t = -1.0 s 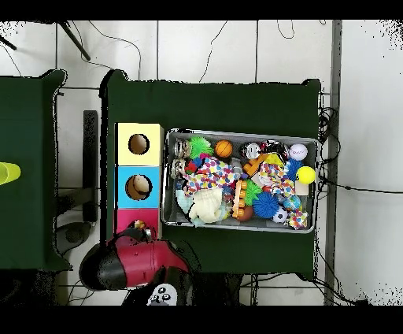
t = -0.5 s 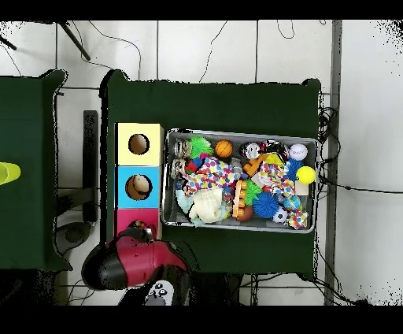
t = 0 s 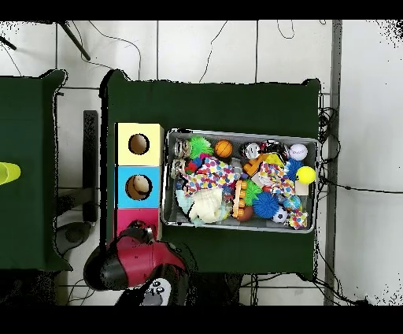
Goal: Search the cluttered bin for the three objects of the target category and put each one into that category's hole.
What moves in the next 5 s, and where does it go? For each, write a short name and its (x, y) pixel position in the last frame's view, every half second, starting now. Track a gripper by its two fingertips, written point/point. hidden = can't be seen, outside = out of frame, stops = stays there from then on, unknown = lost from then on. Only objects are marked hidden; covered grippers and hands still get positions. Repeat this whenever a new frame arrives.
gripper: (148, 223)/(148, 223) (149, 222)/(149, 221) (142, 224)/(151, 221) (142, 224)/(151, 221) (140, 225)/(150, 222) (138, 227)/(148, 225) (147, 226)/(148, 226) stops

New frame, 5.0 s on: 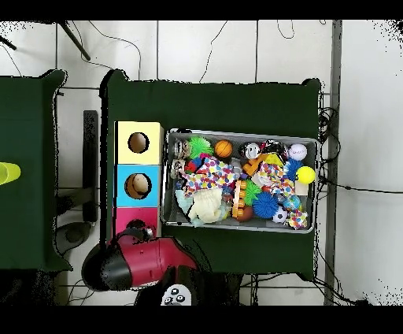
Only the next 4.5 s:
gripper: (145, 226)/(145, 226) (146, 226)/(146, 226) (147, 225)/(147, 225) (147, 224)/(147, 224) (146, 225)/(146, 225) (136, 227)/(136, 227) (136, 226)/(136, 226) (141, 235)/(141, 235) (161, 229)/(161, 229) (213, 205)/(213, 205)

